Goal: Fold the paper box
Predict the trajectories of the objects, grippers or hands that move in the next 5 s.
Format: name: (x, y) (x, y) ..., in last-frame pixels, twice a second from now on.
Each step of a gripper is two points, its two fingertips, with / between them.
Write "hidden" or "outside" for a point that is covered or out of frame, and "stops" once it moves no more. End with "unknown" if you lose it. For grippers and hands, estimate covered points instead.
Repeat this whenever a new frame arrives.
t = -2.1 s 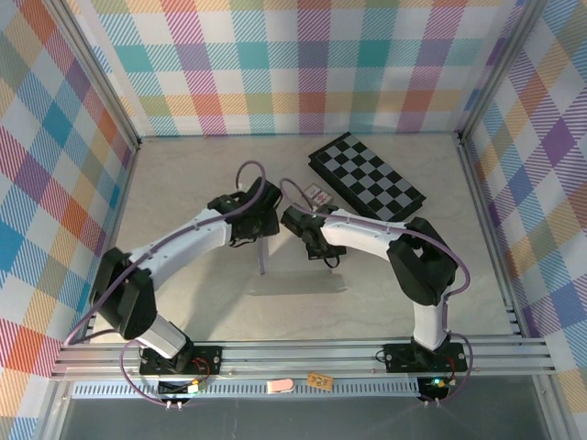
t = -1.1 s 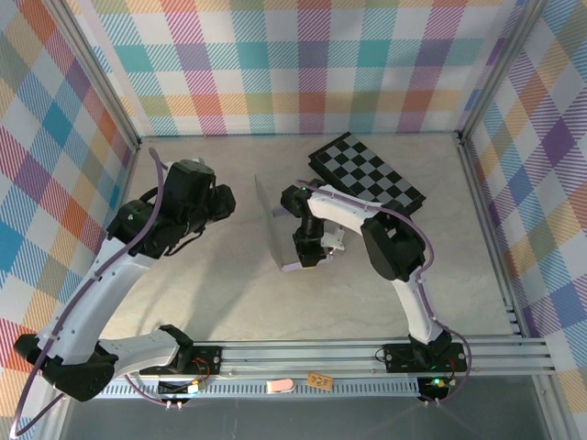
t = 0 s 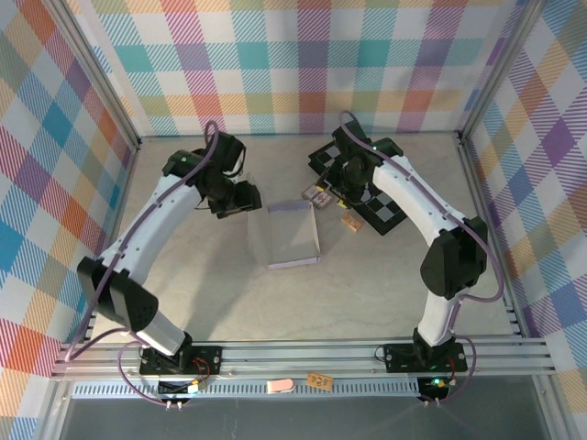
lavender paper box: (284, 233) (283, 233) (280, 235) (284, 243) (285, 244) (286, 248) (286, 249) (286, 249) (286, 244) (282, 239) (276, 236)
robot's left gripper: (236, 212)/(254, 207) (245, 204)/(251, 204) (254, 200)/(254, 200) (278, 205)/(278, 205) (277, 189)/(285, 201) (224, 228)/(241, 230) (220, 249)/(237, 251) (232, 245)/(244, 247) (241, 242)/(243, 242) (239, 236)/(239, 236) (236, 225)/(236, 225)
robot's right gripper: (321, 190)/(337, 201) (320, 197)/(335, 202) (321, 195)/(335, 199) (328, 199)/(342, 200) (331, 206)/(346, 201) (320, 219)/(333, 211) (315, 218)/(326, 210) (312, 214)/(319, 208) (314, 215)/(317, 212) (310, 214)/(310, 214) (306, 211)/(306, 211)

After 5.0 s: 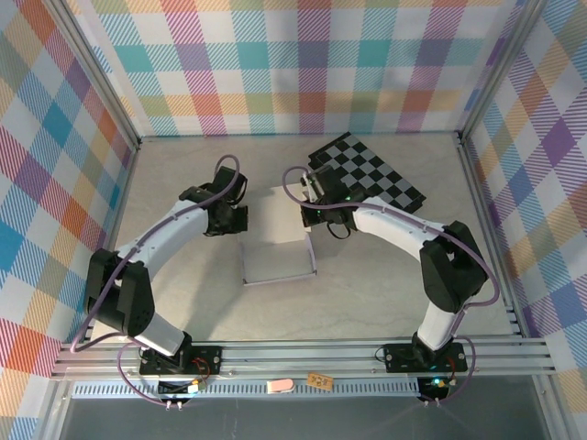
lavender paper box: (276, 236) (276, 232) (277, 229) (277, 226) (277, 225) (276, 232) (281, 232) (286, 231) (288, 232) (290, 234) (291, 239)
robot's left gripper: (236, 226)/(236, 226) (239, 217)/(239, 217) (243, 214)/(243, 214) (245, 209)/(246, 209) (246, 210)/(246, 210) (242, 220)/(242, 220) (243, 224)/(243, 224) (247, 224)/(247, 224) (249, 223)/(250, 223) (252, 223)/(252, 223) (255, 223)/(255, 223)
robot's right gripper: (306, 211)/(306, 211) (305, 207)/(306, 207) (308, 207)/(308, 207) (309, 206)/(310, 206) (309, 206)/(309, 206) (306, 216)/(306, 216) (303, 231)/(310, 231) (303, 223)/(324, 225) (338, 168)/(351, 180) (315, 196)/(327, 208) (314, 208)/(325, 220)

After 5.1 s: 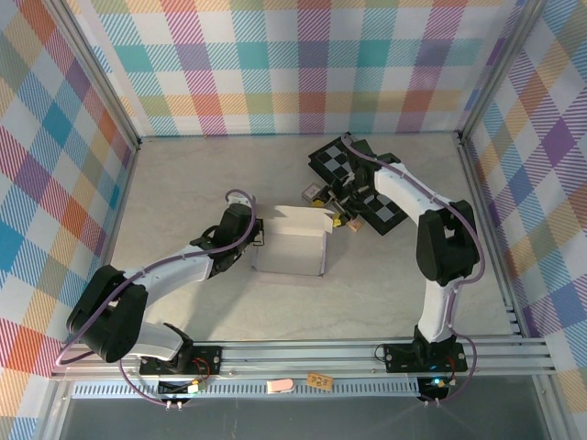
lavender paper box: (291, 240) (290, 242) (290, 243) (290, 244) (289, 246) (287, 250) (286, 250) (287, 251) (287, 252) (288, 252) (291, 253)
robot's left gripper: (256, 223)/(256, 223) (257, 224)/(257, 224) (258, 224)/(259, 224) (258, 224)/(258, 224) (258, 226)/(258, 226) (257, 245)/(260, 244) (257, 261)/(264, 257) (238, 273)/(246, 265) (237, 254)/(246, 246) (248, 260)/(256, 253) (254, 258)/(255, 257)
robot's right gripper: (314, 209)/(326, 222) (319, 219)/(332, 232) (316, 224)/(329, 238) (314, 222)/(322, 234) (315, 230)/(319, 236) (313, 236)/(316, 239) (311, 239)/(314, 242) stops

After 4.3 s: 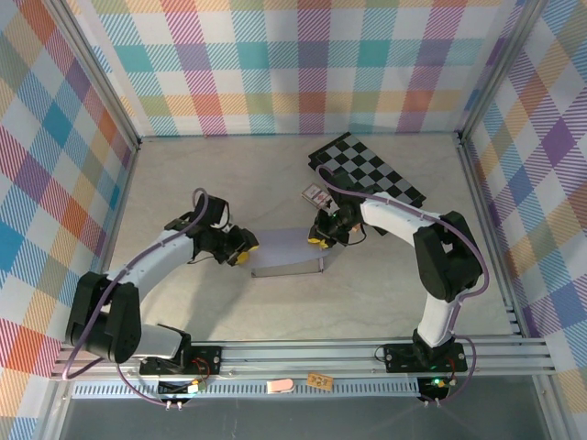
lavender paper box: (287, 252) (290, 253) (293, 254) (296, 255) stops
robot's left gripper: (248, 255)/(256, 247) (252, 259)/(256, 256) (253, 258)/(255, 256) (241, 259)/(252, 252) (252, 265)/(263, 257) (256, 266)/(266, 260) (258, 266)/(266, 261) (262, 264)/(266, 262) (263, 263)/(265, 261) (261, 260)/(269, 255) (260, 259)/(269, 254)
robot's right gripper: (311, 242)/(314, 244) (312, 243)/(315, 244) (313, 243)/(318, 246) (320, 249)/(330, 252) (320, 246)/(332, 249) (325, 247)/(339, 250) (327, 256)/(338, 259) (329, 258)/(335, 260) (329, 258)/(337, 259) (327, 252)/(341, 256) (324, 249)/(339, 255)

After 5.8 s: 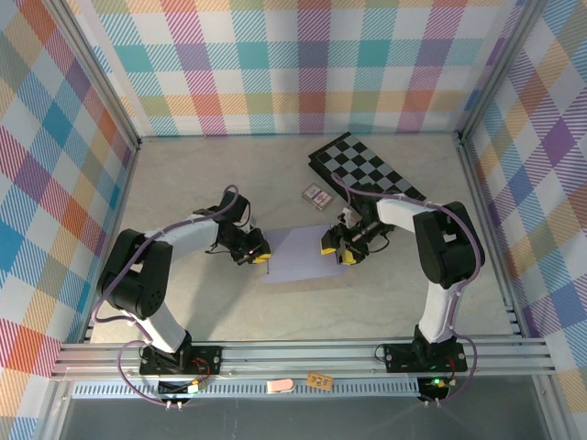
lavender paper box: (300, 254) (296, 252) (293, 247) (292, 245) (293, 243) (301, 246) (304, 246) (306, 247) (308, 252) (297, 261) (290, 264)
robot's left gripper: (267, 258)/(269, 257) (264, 257)/(265, 256) (260, 258)/(261, 257) (259, 258)/(259, 257) (243, 242)/(253, 236) (279, 232)/(291, 246) (291, 252)/(296, 271) (291, 249)/(295, 264) (294, 253)/(296, 262) (283, 263)/(285, 272) (273, 261)/(275, 270)
robot's right gripper: (322, 254)/(337, 262) (319, 249)/(334, 258) (321, 243)/(337, 251) (306, 235)/(318, 245) (305, 232)/(311, 240) (319, 237)/(325, 248) (320, 243)/(326, 255) (321, 245)/(326, 257) (328, 229)/(339, 254) (344, 212)/(355, 235) (343, 229)/(349, 228)

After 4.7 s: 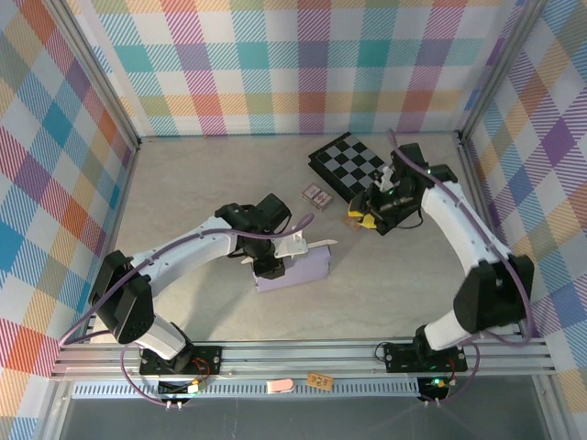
lavender paper box: (292, 265) (289, 263) (289, 263) (289, 263) (289, 263) (289, 263) (289, 261) (289, 261) (288, 261) (286, 261) (281, 260)
robot's left gripper: (277, 263)/(279, 272) (273, 261)/(275, 269) (273, 260)/(275, 269) (273, 260)/(275, 269) (273, 260)/(275, 268) (274, 259)/(276, 268) (275, 259)/(277, 266) (275, 258)/(278, 265) (274, 257)/(278, 265) (271, 252)/(278, 264) (268, 238)/(281, 251)
robot's right gripper: (349, 215)/(358, 222) (334, 237)/(343, 233) (329, 246)/(338, 238) (324, 242)/(332, 234) (326, 240)/(329, 237) (326, 240)/(327, 240) (325, 237)/(326, 237) (325, 238)/(325, 238) (324, 239)/(325, 239) stops

